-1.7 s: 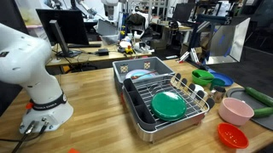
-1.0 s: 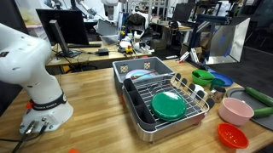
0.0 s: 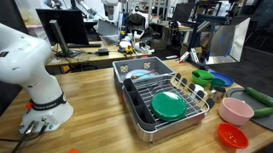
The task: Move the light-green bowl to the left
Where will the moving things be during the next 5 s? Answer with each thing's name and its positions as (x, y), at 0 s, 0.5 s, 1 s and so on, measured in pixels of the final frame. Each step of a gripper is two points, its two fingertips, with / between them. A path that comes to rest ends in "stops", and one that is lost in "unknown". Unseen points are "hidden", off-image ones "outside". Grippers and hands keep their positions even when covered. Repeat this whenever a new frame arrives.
gripper: outside outside (271, 44)/(255, 47) (247, 49)/(233, 50) (246, 49)/(233, 50) (231, 53)/(219, 54) (215, 65)/(207, 66) (216, 63)/(207, 65) (212, 66)/(204, 69) (207, 72)/(199, 77) (204, 75)/(198, 81)

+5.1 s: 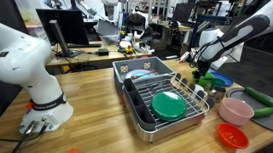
light-green bowl with cucumbers: (202, 78) (202, 78) (202, 78) (202, 76) (202, 75) (202, 71) (202, 67) (202, 63) (205, 64) (206, 64) (195, 65)
gripper: (203, 76)/(197, 82) (199, 77)/(194, 83) (197, 80)/(195, 82) (197, 79)/(197, 80) (197, 78)/(197, 79) (196, 72)/(195, 72) (196, 67)/(196, 67) (197, 65)/(197, 66) (201, 67)/(201, 67) (201, 67)/(200, 68) (192, 71)/(192, 72)

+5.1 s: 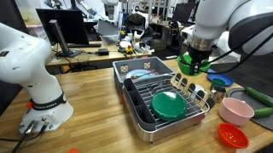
light-green bowl with cucumbers: (193, 65) (191, 66) (188, 67) (182, 74) (180, 82) (181, 91) (182, 99) (181, 117) (180, 138) (176, 146) (171, 150)
gripper: (191, 72)/(191, 73) (191, 75)/(191, 76) (191, 76)/(191, 77) (188, 82)/(189, 83) (184, 92)/(185, 93) (193, 109)/(193, 110) (195, 114)/(196, 115) (195, 118)/(196, 119) (198, 150)/(199, 150) outside outside

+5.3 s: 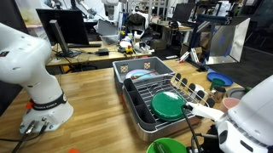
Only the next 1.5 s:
light-green bowl with cucumbers: (168, 151) (164, 151) (161, 151) (160, 151)

